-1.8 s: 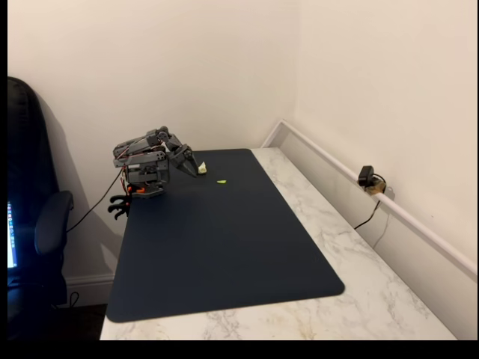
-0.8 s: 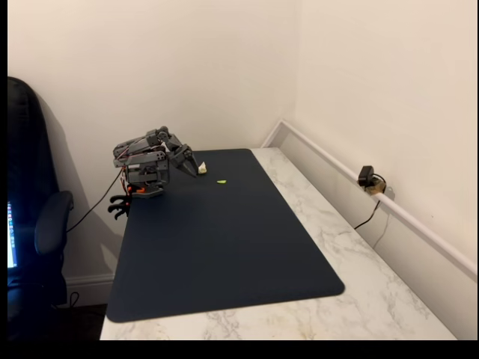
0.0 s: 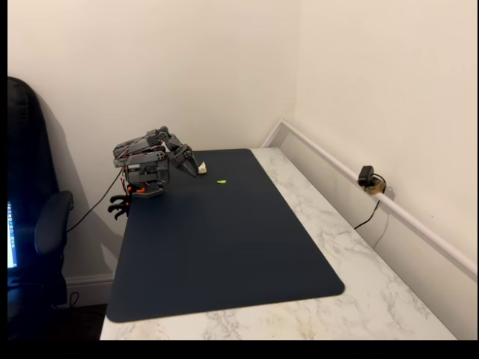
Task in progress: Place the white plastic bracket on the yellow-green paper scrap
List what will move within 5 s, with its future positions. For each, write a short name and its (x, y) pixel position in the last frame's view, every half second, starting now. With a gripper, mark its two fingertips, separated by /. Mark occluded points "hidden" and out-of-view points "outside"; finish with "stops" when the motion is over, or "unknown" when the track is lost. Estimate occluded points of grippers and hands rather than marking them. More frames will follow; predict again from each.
gray robot gripper: (196, 177)/(198, 175) (200, 165)/(202, 163) (203, 153)/(206, 151) (200, 152)/(203, 150) (200, 153)/(207, 149) (198, 159)/(206, 151) (195, 168)/(203, 159) (197, 173)/(204, 163) (200, 174)/(209, 164) (199, 174)/(206, 165) (197, 174)/(202, 167)

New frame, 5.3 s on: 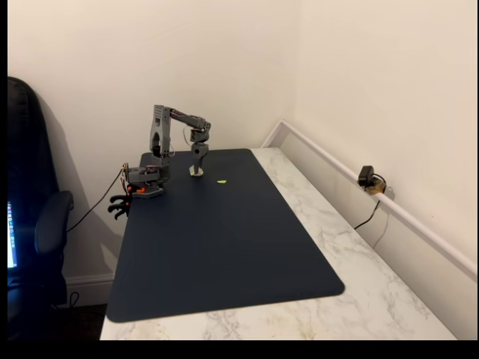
white plastic bracket: (196, 171) (210, 165) (218, 159) (223, 170) (225, 173) (224, 174) stops
gray robot gripper: (195, 174)/(199, 169) (207, 169)/(213, 164) (216, 166)/(222, 159) (220, 177)/(228, 169) (222, 179)/(230, 172) (221, 180)/(229, 172) (220, 175)/(228, 169) (220, 153)/(222, 151) (212, 164)/(214, 162) (208, 172)/(209, 170) (202, 177)/(204, 175)

